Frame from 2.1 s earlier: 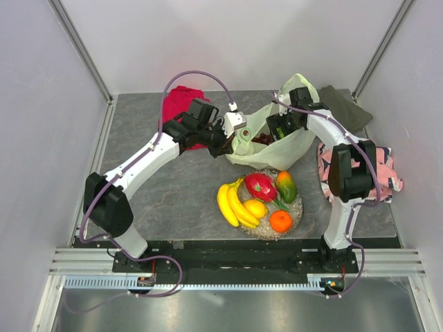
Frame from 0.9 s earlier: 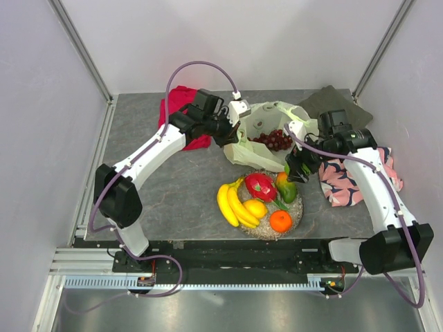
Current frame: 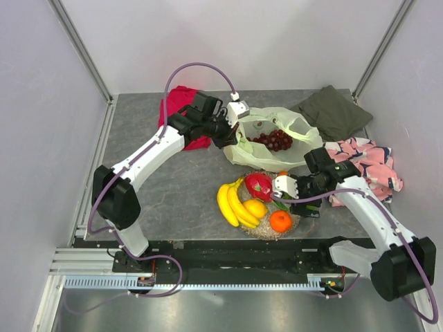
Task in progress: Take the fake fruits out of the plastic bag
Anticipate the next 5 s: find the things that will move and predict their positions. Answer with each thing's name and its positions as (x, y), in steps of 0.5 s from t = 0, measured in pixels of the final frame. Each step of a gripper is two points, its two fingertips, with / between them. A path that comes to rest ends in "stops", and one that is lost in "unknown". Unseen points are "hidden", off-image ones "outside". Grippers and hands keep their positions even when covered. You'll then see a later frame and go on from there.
pale green plastic bag: (272, 138) (273, 138) (273, 138) (272, 138) (272, 138) (273, 136) (274, 133) (269, 128) (266, 129) (264, 107) (257, 110)
small green toy watermelon: (309, 205) (300, 207) (300, 206) (298, 204) (297, 204) (291, 207) stops
toy orange: (280, 221) (277, 224) (277, 224) (277, 224) (276, 225) (271, 228) stops
robot's left gripper: (237, 142)/(237, 142) (236, 141)/(236, 141) (236, 142)/(236, 142) (237, 142)/(237, 142) (238, 142)/(238, 142) (238, 142)/(238, 142) (238, 143)/(238, 143) (235, 151)/(235, 151) (231, 145)/(231, 145) (228, 57)/(228, 57) (207, 118)/(207, 118)
robot's right gripper: (300, 216)/(298, 194) (294, 217)/(290, 195) (295, 216)/(293, 192) (302, 200)/(304, 178) (312, 202)/(312, 198) (303, 204)/(303, 200) (314, 166)/(319, 142) (264, 161)/(269, 143) (250, 133)/(258, 120) (268, 81)/(268, 81) (249, 133)/(249, 132)

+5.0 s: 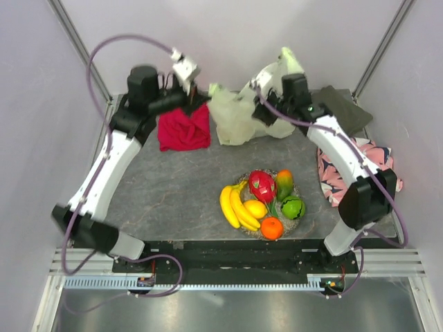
pale green plastic bag: (258, 107) (252, 137) (251, 138) (250, 133) (249, 129) (250, 128) (255, 131) (257, 135) (260, 136) stops
yellow bell pepper: hidden (235, 134) (234, 132) (234, 131) (233, 130) (236, 130) (250, 134) (253, 141) (260, 140) (263, 139) (264, 132)
robot's left gripper: (211, 96)/(211, 96) (203, 166)/(203, 166) (201, 164)/(201, 164) (204, 160)/(204, 160) (208, 164)/(208, 164) (208, 164)/(208, 164) (208, 163)/(208, 163) (210, 161)/(210, 161) (211, 160)/(211, 160) (212, 160)/(212, 160) (214, 156)/(214, 156)
robot's right gripper: (253, 116)/(253, 116) (246, 141)/(250, 134) (245, 147)/(247, 143) (234, 140)/(246, 129) (225, 133)/(241, 122) (225, 133)/(237, 125) (243, 134)/(254, 126) (256, 151)/(266, 141) (256, 150)/(272, 139) (258, 154)/(270, 146) (265, 131)/(277, 120)

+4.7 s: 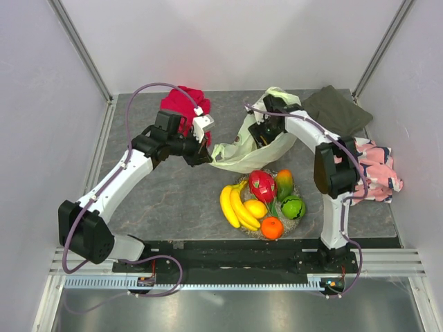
pale green plastic bag: (260, 136) (263, 133) (260, 136) (264, 141) (270, 144) (271, 141) (273, 140) (273, 137) (264, 127) (253, 141) (252, 144)
yellow bell pepper: (263, 139) (265, 128) (263, 135) (276, 146) (281, 159) (279, 158) hidden hidden (251, 148) (245, 142) (244, 143)
bunch of dark red grapes: hidden hidden hidden hidden (276, 145) (275, 144) (274, 144) (278, 141) hidden (258, 137) (258, 138)
robot's left gripper: (212, 160)/(212, 160) (215, 156)/(215, 156) (218, 153)/(218, 153) (223, 152)/(223, 152) (224, 161)/(224, 161) (222, 161)/(222, 161) (224, 158)/(224, 158) (228, 119)/(228, 119) (228, 92)/(228, 92) (206, 149)/(206, 149) (207, 150)/(207, 150)
robot's right gripper: (260, 150)/(271, 141) (265, 134)/(276, 121) (264, 142)/(276, 132) (274, 159)/(289, 145) (290, 160)/(307, 147) (279, 148)/(295, 138) (275, 154)/(283, 150) (282, 129)/(285, 127) (275, 138)/(287, 131) (256, 144)/(270, 135) (236, 144)/(252, 135)

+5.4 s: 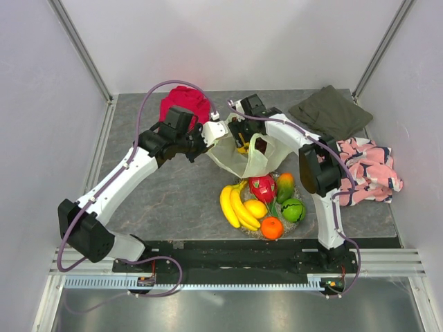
pale green plastic bag: (251, 145) (253, 143) (248, 141) (244, 142) (246, 142) (248, 143) (246, 149) (249, 146) (254, 138) (255, 140) (259, 140)
yellow bell pepper: (242, 143) (241, 132) (251, 148) (247, 188) (245, 189) (246, 191) (246, 191) (245, 191) (235, 181) (215, 164) (199, 154)
bunch of dark red grapes: (259, 142) (264, 140) (258, 134) (264, 150) hidden hidden hidden hidden (268, 143) (262, 143) (252, 140)
robot's left gripper: (207, 150)/(207, 150) (211, 145)/(211, 145) (211, 135)/(211, 135) (211, 133)/(211, 133) (211, 133)/(211, 133) (212, 133)/(212, 133) (214, 134)/(214, 134) (220, 123)/(220, 123) (225, 121)/(225, 121) (226, 122)/(226, 122) (227, 113)/(227, 113)
robot's right gripper: (238, 146)/(252, 138) (237, 135)/(247, 125) (254, 157)/(259, 141) (256, 196)/(251, 177) (246, 197)/(242, 180) (251, 201)/(247, 184) (252, 179)/(250, 154) (246, 163)/(252, 148) (259, 146)/(272, 129) (263, 143)/(264, 143) (253, 132)/(253, 132)

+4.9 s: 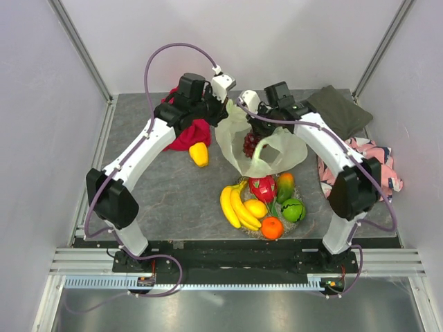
pale green plastic bag: (259, 140) (261, 138) (248, 121) (244, 116) (250, 121) (253, 123) (255, 123) (255, 123) (253, 124) (248, 124) (242, 133)
bunch of dark red grapes: (253, 142) (246, 124) (259, 128) (278, 154) (289, 181) (279, 197) stops
robot's left gripper: (228, 115)/(228, 115) (221, 103)/(221, 103) (211, 74)/(211, 74) (205, 68)/(205, 68) (210, 79)/(210, 79) (213, 86)/(213, 86) (217, 87)/(217, 87) (220, 88)/(220, 88) (219, 92)/(219, 92) (216, 88)/(217, 89) (183, 79)/(202, 89)
robot's right gripper: (254, 133)/(254, 133) (247, 112)/(247, 112) (256, 106)/(256, 106) (282, 147)/(282, 147) (291, 174)/(291, 174) (277, 191)/(277, 190) (272, 172)/(280, 156) (286, 168)/(300, 156) (286, 145)/(286, 145) (275, 143)/(288, 135) (227, 136)/(238, 116)

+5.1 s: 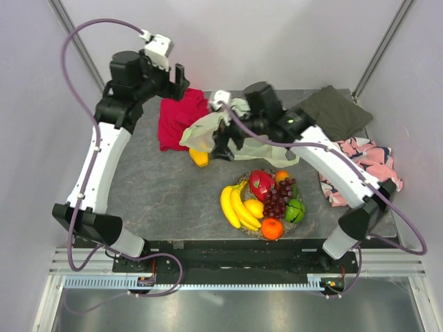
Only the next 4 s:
pale green plastic bag: (240, 135) (244, 130) (247, 129) (247, 126) (246, 126) (244, 125) stops
yellow bell pepper: (199, 154) (199, 154) (199, 154) (199, 155) (200, 156) (221, 164) (252, 195) stops
robot's left gripper: (168, 73)/(189, 82) (141, 85)/(164, 91) (140, 93)/(161, 99) (142, 98)/(163, 103) (142, 99)/(162, 103) (146, 95)/(165, 99) (149, 95)/(167, 100) (150, 95)/(168, 100) (153, 95)/(169, 100)
robot's right gripper: (210, 155)/(217, 134) (187, 179)/(192, 170) (194, 151)/(210, 140) (192, 160)/(209, 150) (196, 162)/(207, 154) (222, 172)/(232, 159) (251, 205)/(260, 192) (248, 207)/(259, 192) (244, 194)/(256, 174)

